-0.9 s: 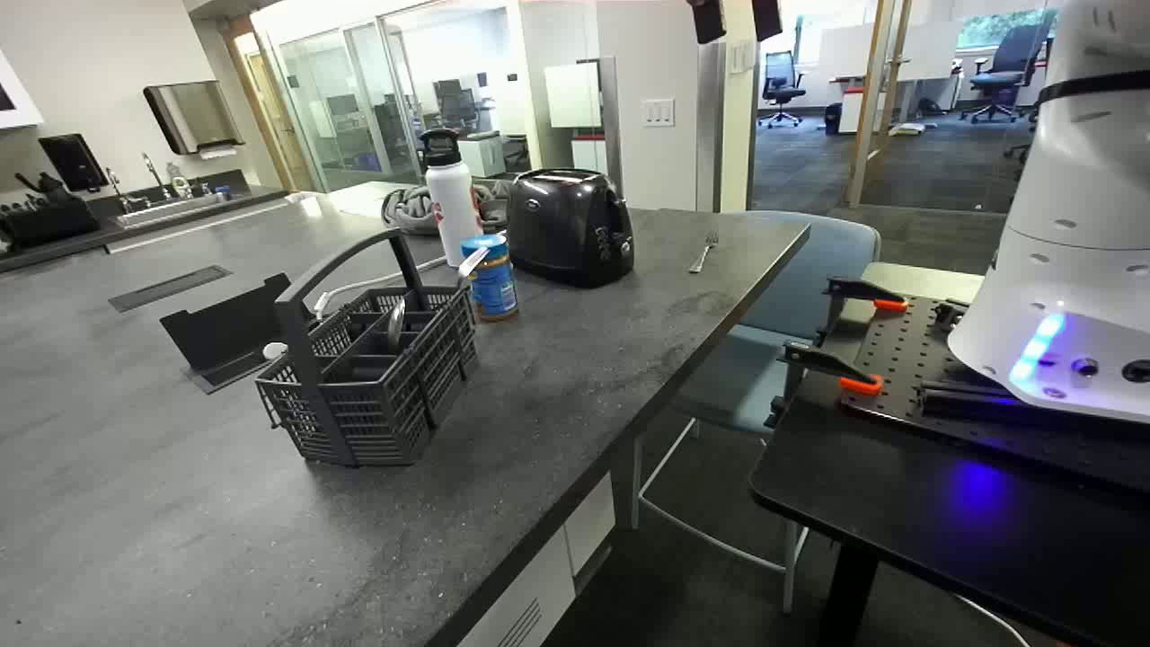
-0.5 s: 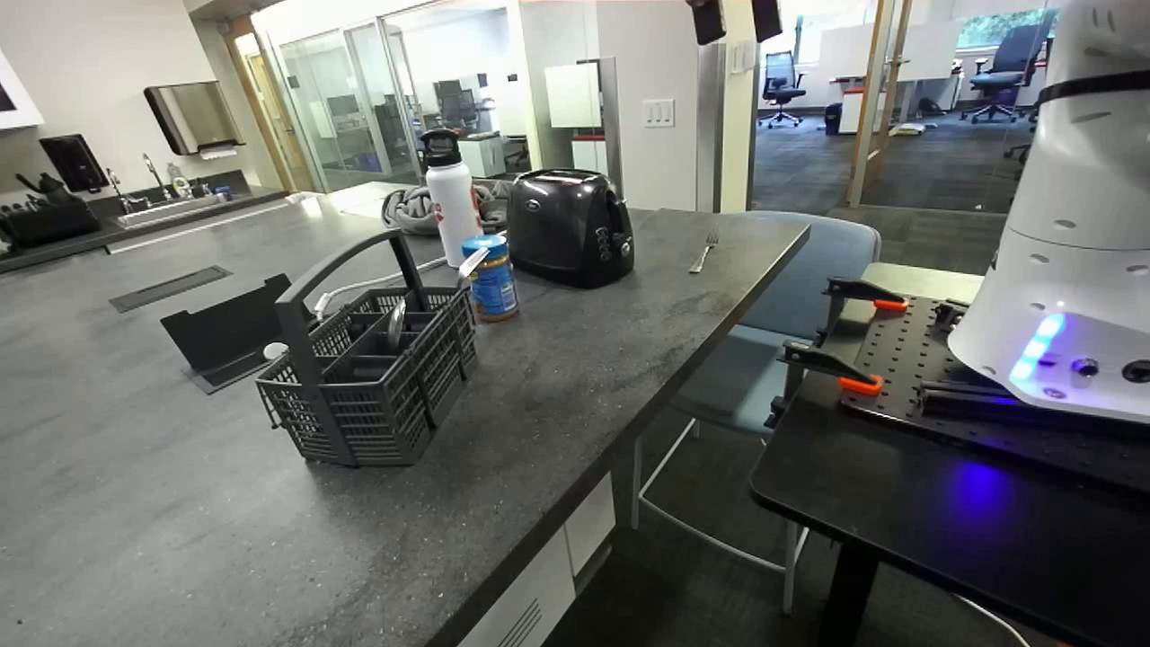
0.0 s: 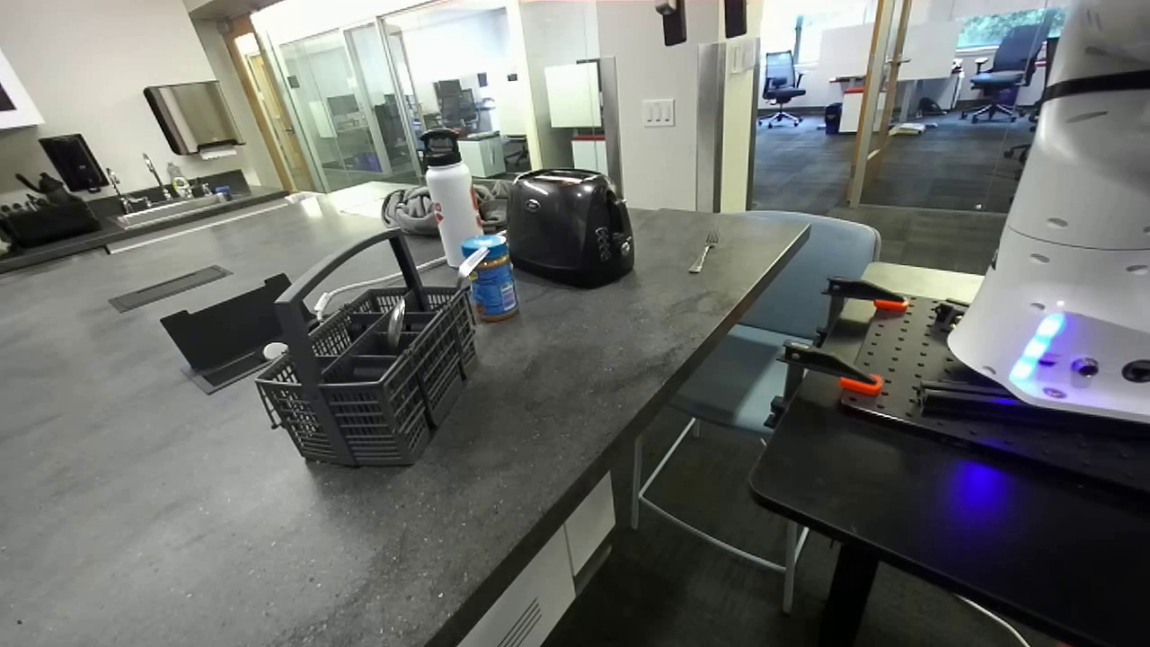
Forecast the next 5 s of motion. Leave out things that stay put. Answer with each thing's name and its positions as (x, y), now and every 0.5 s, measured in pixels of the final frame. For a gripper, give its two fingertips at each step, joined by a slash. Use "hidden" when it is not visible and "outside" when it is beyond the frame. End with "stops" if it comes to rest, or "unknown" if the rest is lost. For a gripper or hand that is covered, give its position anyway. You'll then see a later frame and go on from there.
gripper: (730, 39)/(676, 45) (684, 51)/(639, 57) (671, 90)/(635, 95) (658, 96)/(628, 102) (637, 129)/(629, 131) (635, 163)/(635, 163) (637, 182)/(637, 182) (628, 189)/(627, 189) (620, 194)/(620, 194) (615, 202)/(615, 202) (616, 212)/(615, 212)

